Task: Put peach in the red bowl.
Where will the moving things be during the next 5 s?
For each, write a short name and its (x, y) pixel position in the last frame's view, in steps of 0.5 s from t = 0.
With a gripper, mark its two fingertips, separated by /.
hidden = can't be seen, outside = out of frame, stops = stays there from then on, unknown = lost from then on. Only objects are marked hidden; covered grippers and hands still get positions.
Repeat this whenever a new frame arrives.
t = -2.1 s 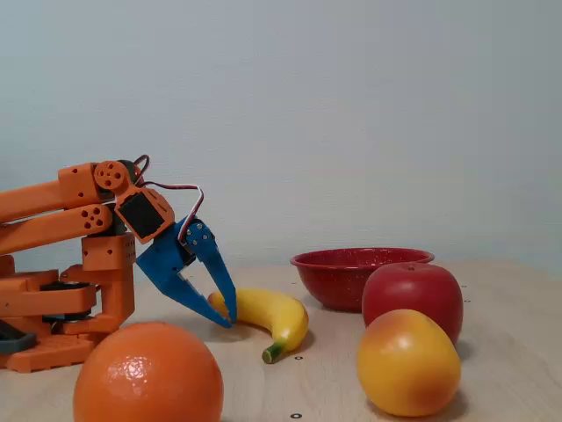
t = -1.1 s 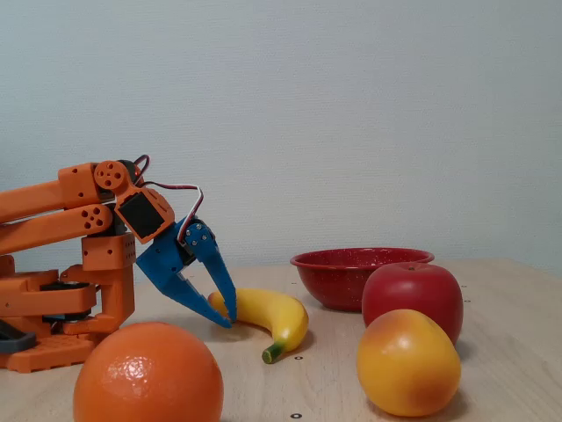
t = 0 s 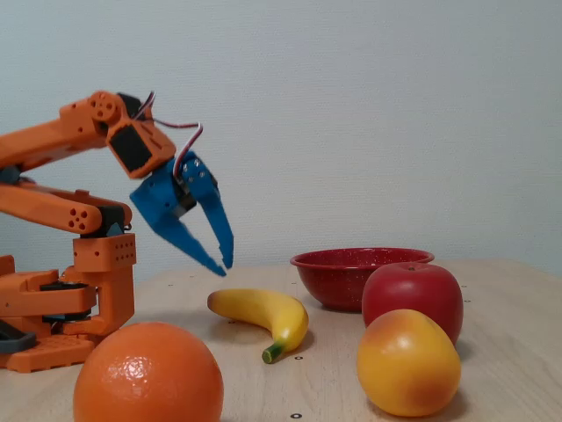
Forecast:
gripper: (225, 282)/(225, 282) (223, 253)/(223, 253) (239, 238)/(239, 238) (268, 262)/(290, 259) (278, 279)/(386, 269) (296, 329)/(415, 320) (312, 355)/(433, 344) (330, 373)/(452, 359) (347, 386)/(467, 368) (348, 394)/(470, 377) (355, 394)/(481, 377)

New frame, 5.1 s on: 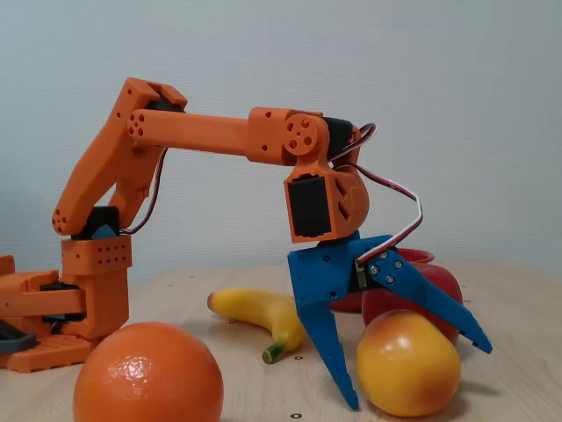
yellow-orange peach: (408, 363) (406, 364) (403, 364) (405, 363) (398, 361) (373, 332) (341, 241) (342, 189) (348, 134) (323, 134) (308, 153)
gripper: (356, 394)/(481, 377) (356, 397)/(475, 381) (356, 403)/(460, 389) (361, 407)/(459, 391) (350, 405)/(445, 391) (334, 372)/(429, 361) (297, 297)/(394, 279) (309, 247)/(402, 218) (331, 169)/(394, 130) (312, 171)/(359, 137) (287, 183)/(328, 156)

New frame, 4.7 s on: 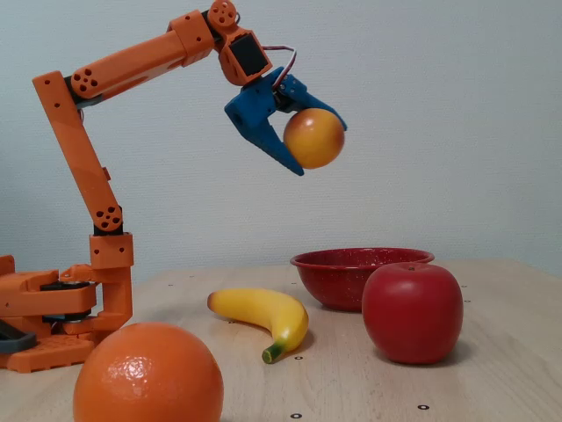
yellow-orange peach: (313, 138) (304, 164) (345, 209) (362, 247) (362, 264) (361, 273) stops
gripper: (303, 173)/(346, 140) (290, 196)/(331, 170) (330, 236)/(365, 215) (350, 272)/(377, 252) (336, 291)/(362, 276) (340, 289)/(367, 272) (343, 246)/(373, 228) (340, 219)/(348, 214) (333, 190)/(333, 190) (280, 180)/(280, 180) (225, 216)/(225, 216)

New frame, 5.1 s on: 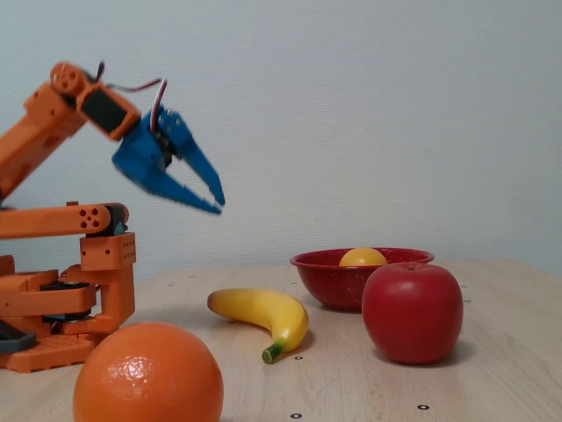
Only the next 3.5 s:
gripper: (222, 224)/(222, 224) (233, 324)/(233, 324) (221, 346)/(221, 346) stops

